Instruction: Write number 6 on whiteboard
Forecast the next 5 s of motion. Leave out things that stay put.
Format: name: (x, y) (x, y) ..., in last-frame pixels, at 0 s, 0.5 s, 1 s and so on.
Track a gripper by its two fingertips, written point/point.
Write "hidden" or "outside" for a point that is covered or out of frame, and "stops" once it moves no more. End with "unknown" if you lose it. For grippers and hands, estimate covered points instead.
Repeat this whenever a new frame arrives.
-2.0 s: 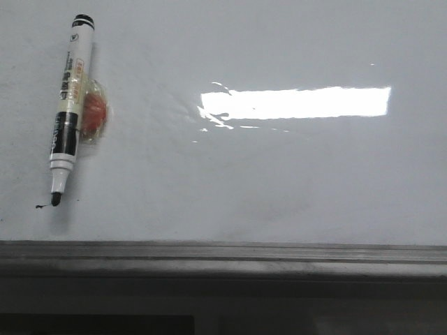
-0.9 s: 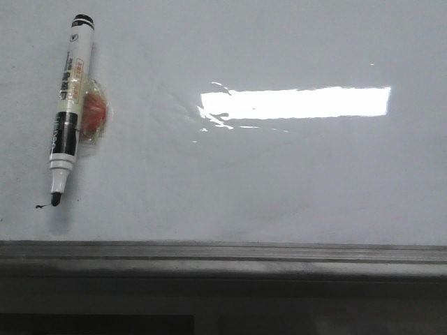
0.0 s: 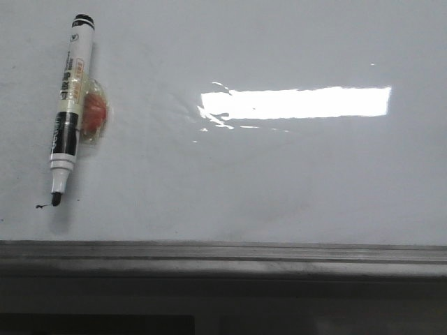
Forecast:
black-and-white marker with taped red magnet: (71, 110) (71, 110) (71, 110) (71, 110) (71, 110) (74, 111) (80, 113) (76, 115) (96, 103) (131, 106) (153, 98)
left gripper: outside outside outside outside outside (47, 118)/(20, 144) (89, 137)/(69, 145) (93, 147)/(78, 147) (102, 147)/(86, 146) (129, 157)/(111, 155) (153, 150)/(134, 148)
right gripper: outside outside outside outside outside outside outside outside outside (428, 84)/(446, 98) (268, 33)/(323, 57)

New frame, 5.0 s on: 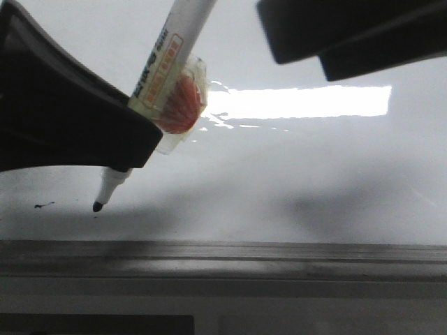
black-and-white marker with taped red magnet: (153, 98) (152, 101) (152, 105) (202, 18) (206, 8) (199, 19) (191, 29) (156, 37) (127, 35) (89, 53) (51, 99)
left gripper: (153, 150)/(134, 148) (154, 150)/(134, 149) (158, 159)/(126, 159) outside outside outside outside outside (151, 118)/(116, 116) (117, 119)/(89, 123) (89, 130)/(44, 150)
right gripper: (268, 33)/(323, 57) (130, 10)/(212, 36) (131, 45)/(183, 50) outside outside outside outside outside outside (143, 0)/(197, 3) (143, 0)/(198, 2)

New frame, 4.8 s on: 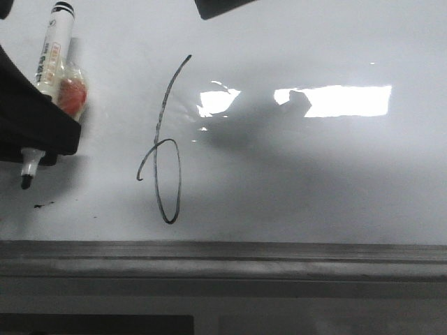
black-and-white marker with taped red magnet: (50, 94) (53, 107) stops
left gripper: (78, 140)/(55, 151) (104, 117)/(28, 149) outside outside outside outside outside outside outside outside outside

